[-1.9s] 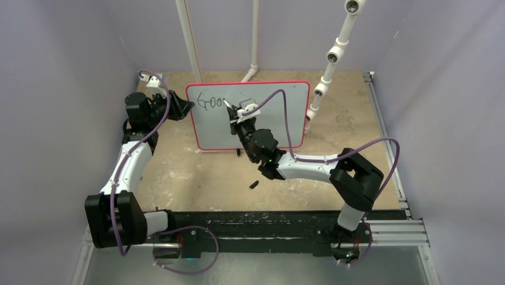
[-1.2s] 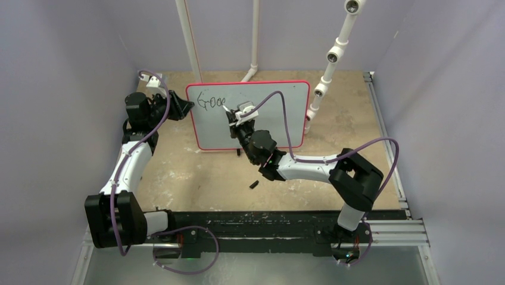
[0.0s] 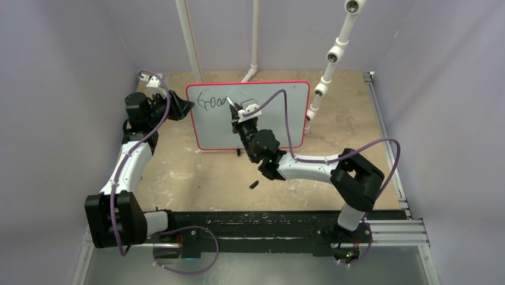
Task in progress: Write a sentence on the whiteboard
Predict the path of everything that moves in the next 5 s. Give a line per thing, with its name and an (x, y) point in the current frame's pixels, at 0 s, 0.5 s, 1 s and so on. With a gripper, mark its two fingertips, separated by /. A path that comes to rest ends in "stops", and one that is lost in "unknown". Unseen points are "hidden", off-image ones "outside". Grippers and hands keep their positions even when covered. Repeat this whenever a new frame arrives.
white marker pen: (232, 104) (232, 106) (231, 109) (235, 109) (242, 108) (247, 107) (249, 108) (252, 108) (248, 107) (246, 108) (247, 112)
robot's right gripper: (232, 103)/(234, 102) (232, 105)/(233, 105) (232, 108)/(233, 108) (235, 111)/(236, 110) (246, 104)/(247, 103) (246, 108)/(247, 107) (247, 109)/(248, 109) (252, 107)/(253, 107) (248, 104)/(250, 104) (247, 105)/(248, 105) (248, 109)/(249, 109)

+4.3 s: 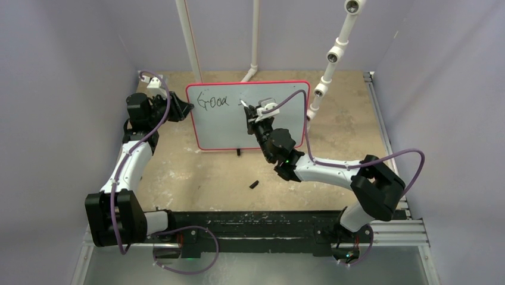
white marker pen: (246, 106) (247, 110) (247, 114) (250, 111) (251, 106) (253, 105) (254, 106) (252, 113) stops

